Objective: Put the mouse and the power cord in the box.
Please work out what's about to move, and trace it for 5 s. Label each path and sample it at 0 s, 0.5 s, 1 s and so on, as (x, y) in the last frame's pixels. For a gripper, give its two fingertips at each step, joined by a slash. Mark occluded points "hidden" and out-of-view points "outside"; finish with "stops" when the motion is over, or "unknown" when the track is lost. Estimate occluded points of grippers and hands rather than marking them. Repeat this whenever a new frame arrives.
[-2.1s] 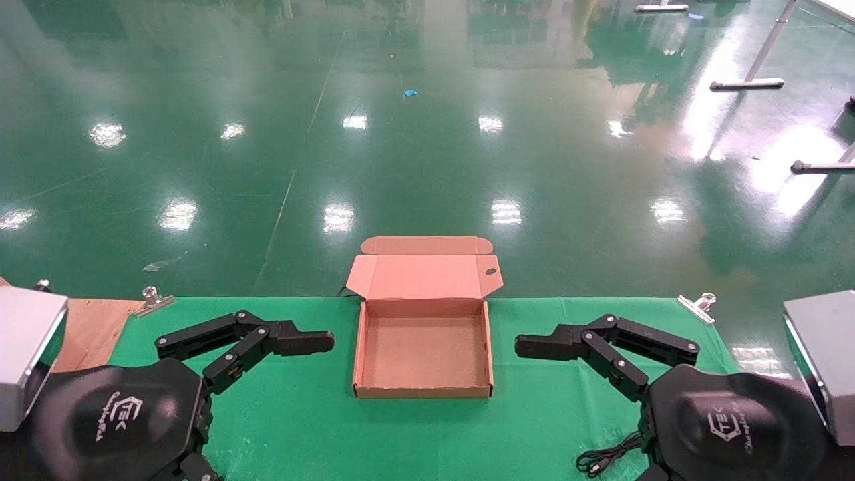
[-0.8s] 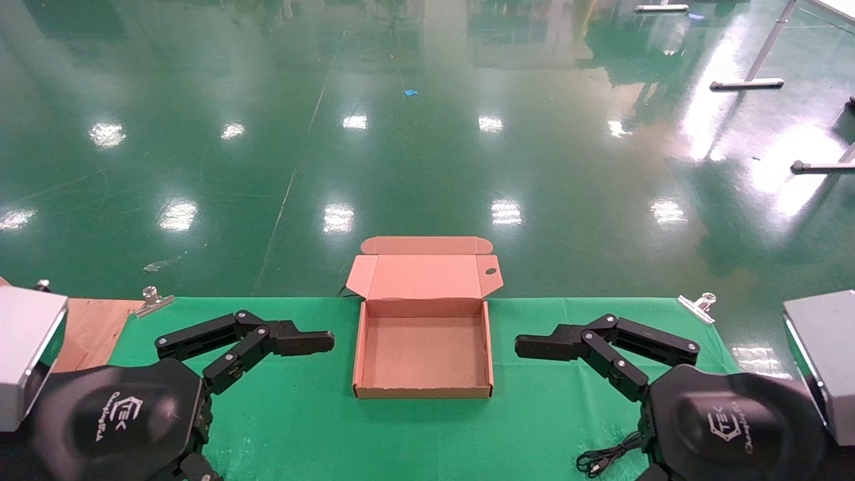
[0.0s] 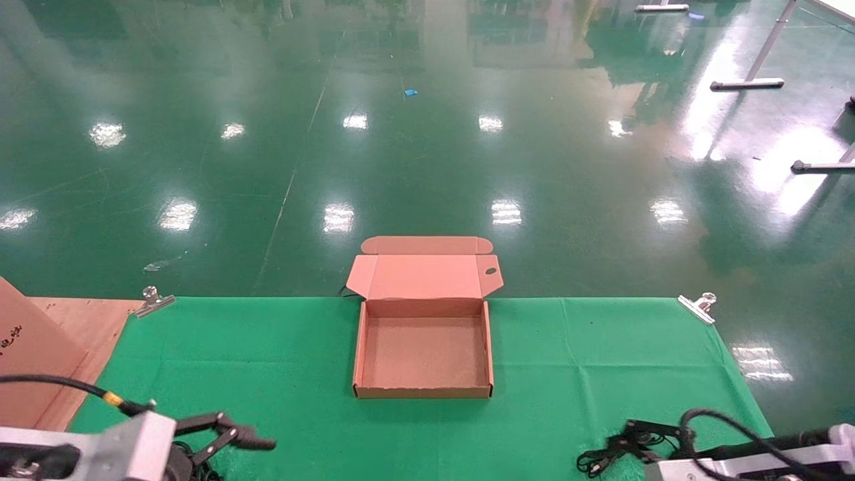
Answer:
black wired mouse: hidden (703, 473) (703, 473) (703, 473) (703, 473) (703, 473) (703, 473) (637, 422) (549, 342) (474, 265) (488, 274)
black bundled power cord: (195, 472) (195, 472) (195, 472) (195, 472) (195, 472) (195, 474) (211, 476) (233, 428) (273, 347) (327, 266) (383, 273)
robot's left gripper: outside/(273, 452) outside/(228, 461) outside/(224, 453) outside/(216, 462) outside/(209, 464) outside/(202, 476) outside (207, 439)/(213, 427) (265, 322)/(270, 310) (305, 271)/(310, 259) (364, 266)/(367, 256)
robot's right gripper: outside/(593, 480) outside/(631, 438) (648, 477)/(621, 421) outside/(614, 435) outside/(602, 435) (617, 476)/(599, 441) (623, 480)/(616, 467) (596, 419)/(594, 414) (523, 292)/(522, 288) (473, 240)/(471, 235) (492, 241)/(490, 237)

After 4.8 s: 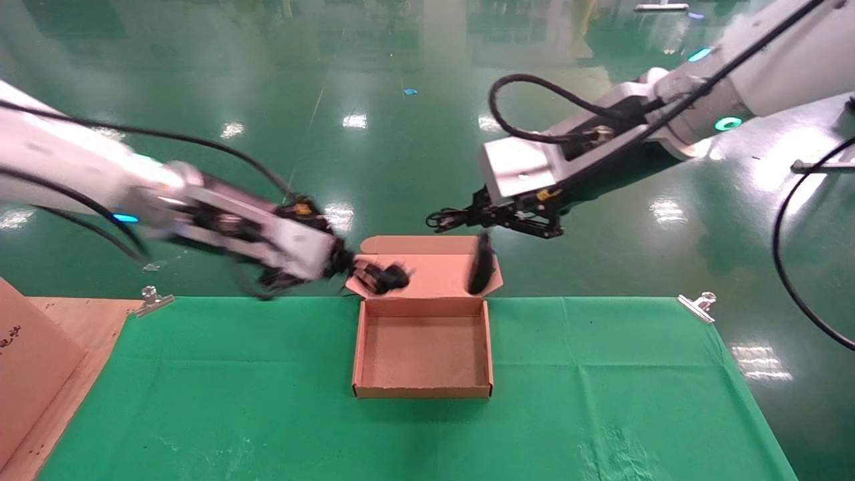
black wired mouse: (480, 265) (501, 289) (538, 321) (554, 344) (506, 333) (448, 337) (410, 349) (405, 353) (415, 355) stops
black bundled power cord: (363, 271) (413, 277) (419, 317) (418, 337) (420, 333) stops
robot's left gripper: (334, 266)/(338, 256) (401, 275)/(403, 266) (409, 315)/(410, 307) (415, 339)/(417, 329) (409, 331)/(412, 313) (329, 323)/(326, 281) (257, 338)/(247, 284) (244, 347)/(234, 293) (244, 346)/(233, 293) (259, 350)/(247, 295) (298, 359)/(283, 299)
robot's right gripper: (481, 237)/(479, 232) (513, 264)/(511, 259) (540, 301)/(538, 296) (535, 311)/(534, 307) (499, 304)/(497, 300) (428, 314)/(427, 310) (386, 328)/(385, 324) (412, 343)/(411, 339) (422, 353)/(420, 346) (420, 373)/(417, 350) (407, 419)/(412, 371)

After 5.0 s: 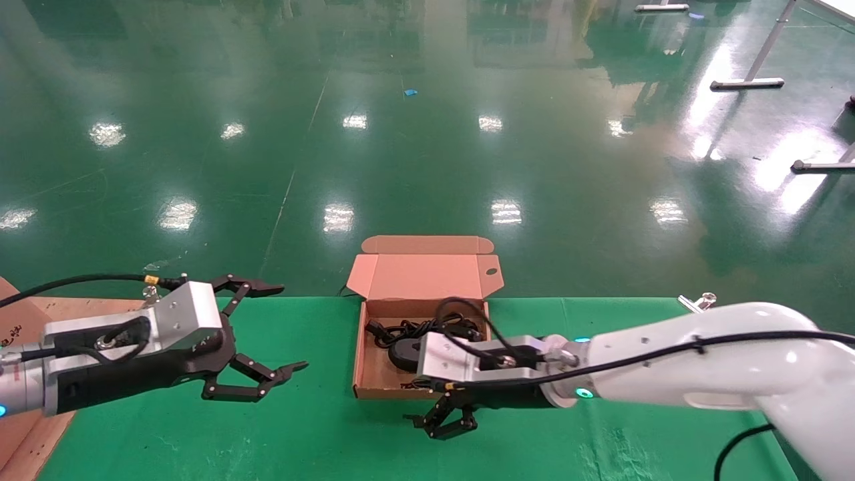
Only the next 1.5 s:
robot's left gripper: (298, 359)/(283, 299) (326, 375)/(310, 305) (334, 414)/(324, 324) (316, 479)/(319, 357)
robot's right gripper: (407, 419)/(412, 371) (410, 433)/(425, 368) (450, 444)/(465, 361) outside/(524, 382)

